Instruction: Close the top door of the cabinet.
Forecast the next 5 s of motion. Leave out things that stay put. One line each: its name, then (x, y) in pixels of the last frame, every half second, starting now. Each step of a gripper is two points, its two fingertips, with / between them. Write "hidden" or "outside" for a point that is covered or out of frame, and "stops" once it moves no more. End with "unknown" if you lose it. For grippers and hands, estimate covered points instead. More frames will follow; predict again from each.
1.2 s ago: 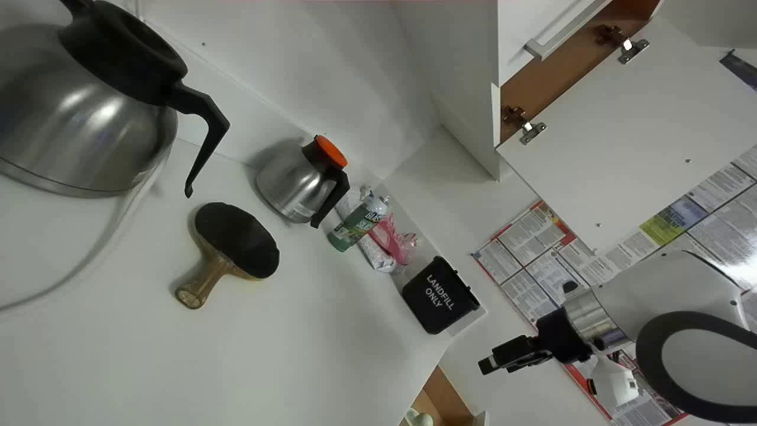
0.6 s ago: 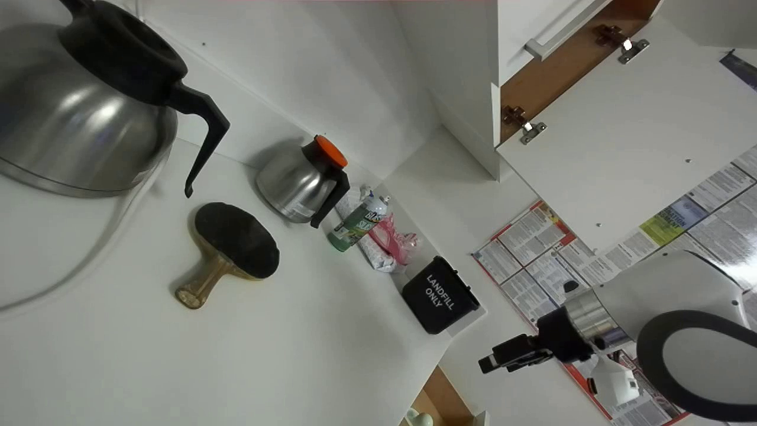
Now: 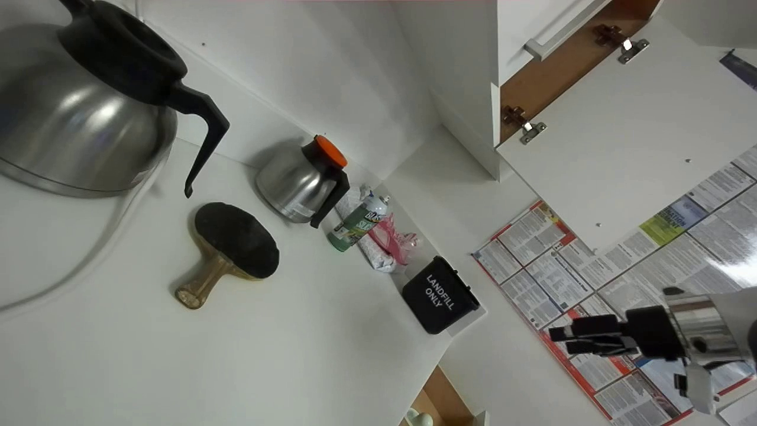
white cabinet door: (632, 133) (632, 133) (632, 133) (632, 133) (632, 133) (632, 133) (632, 133) (632, 133) (634, 133) (639, 131) (648, 124)
gripper: (566, 346)/(551, 335) (629, 345)/(624, 317) (668, 327)/(672, 291) (664, 324)/(669, 285) (671, 295)/(680, 256) (665, 262)/(682, 227) (645, 254)/(663, 222) (625, 244)/(644, 213) (611, 231)/(632, 200) (607, 228)/(628, 195) (617, 221)/(634, 198)

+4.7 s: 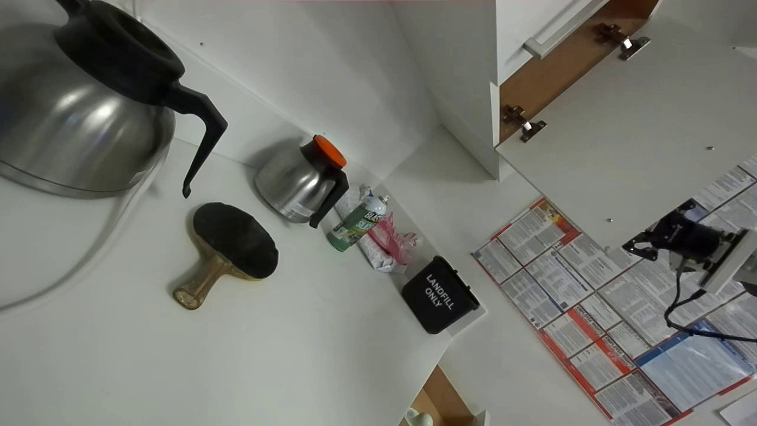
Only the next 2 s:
white cabinet door: (643, 129) (651, 119) (644, 95) (618, 71) (580, 64)
gripper: (611, 228)/(632, 196) (623, 213)/(635, 200) (629, 172)/(632, 170) (604, 129)/(607, 127) (576, 89)/(578, 87)

